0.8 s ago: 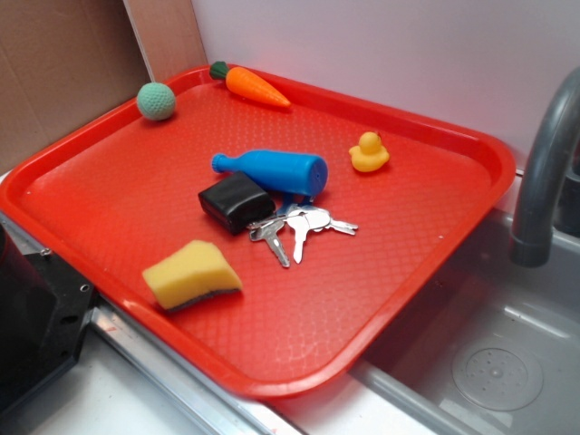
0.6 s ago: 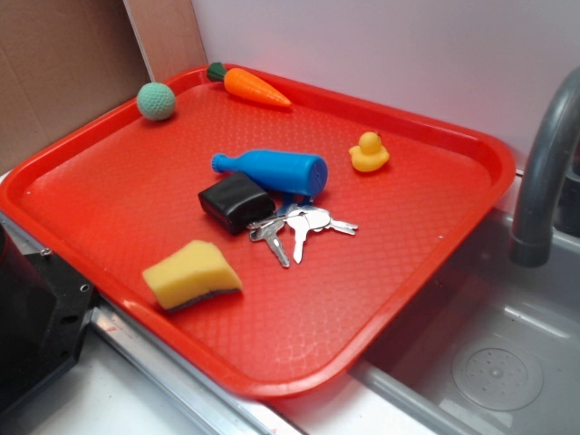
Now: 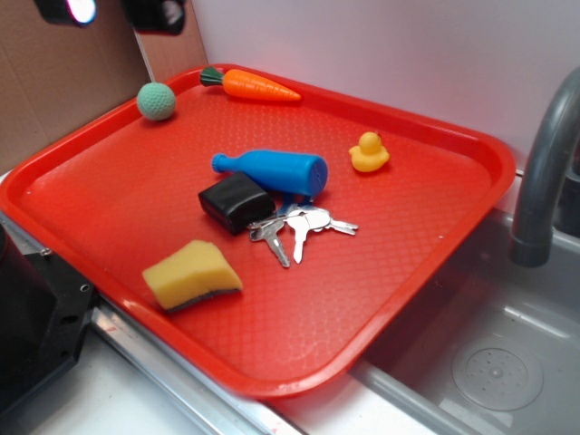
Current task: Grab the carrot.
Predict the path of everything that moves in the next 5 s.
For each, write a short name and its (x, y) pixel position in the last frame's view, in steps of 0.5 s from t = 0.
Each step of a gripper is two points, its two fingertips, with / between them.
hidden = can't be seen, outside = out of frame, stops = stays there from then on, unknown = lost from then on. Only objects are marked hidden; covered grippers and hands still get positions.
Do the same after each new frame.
orange toy carrot: (249, 85) (249, 85) (249, 85) (249, 85) (242, 82) (233, 83) (227, 83) (227, 83) (227, 83) (219, 88) (215, 106)
black robot gripper: (80, 18)/(154, 25) (162, 68)/(230, 50) (200, 71)/(259, 48) (214, 77)/(268, 61) (217, 90)/(267, 82) (197, 104)/(249, 97) (185, 104)/(236, 92) (183, 81)/(231, 58) (183, 83)/(228, 61) (181, 92)/(227, 73) (193, 115)/(230, 98)

